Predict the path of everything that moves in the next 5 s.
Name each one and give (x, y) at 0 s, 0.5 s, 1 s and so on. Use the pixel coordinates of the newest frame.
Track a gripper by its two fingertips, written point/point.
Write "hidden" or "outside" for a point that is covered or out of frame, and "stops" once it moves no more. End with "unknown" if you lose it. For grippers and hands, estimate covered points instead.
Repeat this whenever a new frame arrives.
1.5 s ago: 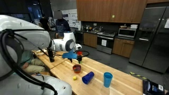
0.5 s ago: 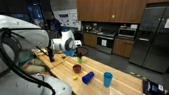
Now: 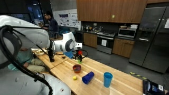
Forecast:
dark blue cup: (88, 78) (88, 78) (88, 78) (88, 78) (88, 78) (88, 78) (88, 78) (89, 78) (90, 78) (92, 78) (94, 78)
gripper: (81, 61)/(76, 58) (81, 64)/(76, 61) (80, 65)/(76, 61) (81, 68)/(79, 63) (83, 72)/(82, 67) (84, 76)/(83, 71) (83, 78)/(83, 73) (84, 80)/(83, 75) (84, 83)/(84, 78) (86, 84)/(86, 78) (88, 82)/(87, 76)

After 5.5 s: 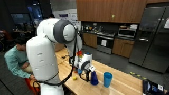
dark blue cup: (94, 78) (92, 78) (90, 78) (89, 78) (89, 77) (88, 76) (84, 77) (79, 80) (79, 80) (82, 80) (85, 80)
small yellow block: (75, 78) (75, 78) (75, 78) (75, 78) (75, 78) (75, 78) (74, 80) (73, 84) (71, 85) (69, 85) (67, 84)
gripper: (87, 81)/(87, 75) (89, 77)/(88, 71) (93, 76)/(92, 70) (92, 78)/(92, 72) (90, 80)/(91, 74) (90, 78)/(90, 73) (85, 80)/(85, 77) (83, 81)/(83, 80) (84, 77)/(84, 77) (87, 75)/(87, 74) (89, 67)/(89, 67)

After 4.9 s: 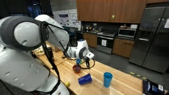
dark blue cup: (85, 79) (85, 80) (85, 78) (85, 78) (85, 78) (85, 78) (85, 79) (85, 80) (84, 79) (83, 76) (82, 72)
gripper: (89, 68)/(89, 68) (88, 67)/(88, 66) (92, 73)/(91, 70) (95, 75)/(92, 70) (95, 76)/(92, 71) (90, 77)/(90, 72) (91, 77)/(92, 73) (90, 82)/(92, 77) (88, 83)/(90, 81) (86, 80)/(86, 80) (85, 75)/(85, 75)

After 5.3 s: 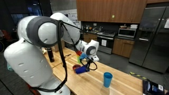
dark blue cup: (82, 69) (86, 68) (91, 66) (97, 65) (99, 67) (98, 70) (98, 73) (97, 74) (97, 73) (98, 74) (98, 74)
gripper: (86, 72)/(86, 71) (89, 68)/(89, 67) (93, 66)/(93, 65) (100, 63)/(100, 63) (101, 67)/(101, 67) (100, 73)/(100, 72) (100, 76)/(99, 75) (98, 79)/(97, 74) (96, 76)/(95, 70) (94, 72)/(94, 66) (90, 69)/(88, 63)

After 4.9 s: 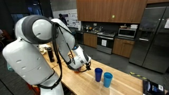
gripper: (90, 69)/(89, 63) (90, 70)/(89, 64) (87, 67)/(86, 61) (80, 59)/(78, 54) (78, 50)/(76, 45) (79, 48)/(77, 43) (76, 49)/(74, 44) (78, 52)/(76, 48) (80, 54)/(77, 51) (80, 56)/(78, 53) (80, 56)/(80, 55)

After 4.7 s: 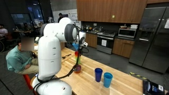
red cup: (78, 56) (79, 56) (78, 55) (76, 52) (76, 48) (76, 42) (82, 41) (90, 48) (92, 54) (92, 58) (92, 60)
gripper: (80, 56)/(79, 54) (80, 55)/(80, 55) (80, 54)/(80, 54) (78, 51)/(77, 51) (77, 47)/(77, 47) (78, 41)/(78, 41) (83, 40)/(83, 40) (90, 47)/(90, 47) (94, 54)/(94, 54) (93, 58)/(93, 57) (92, 59)/(92, 59)

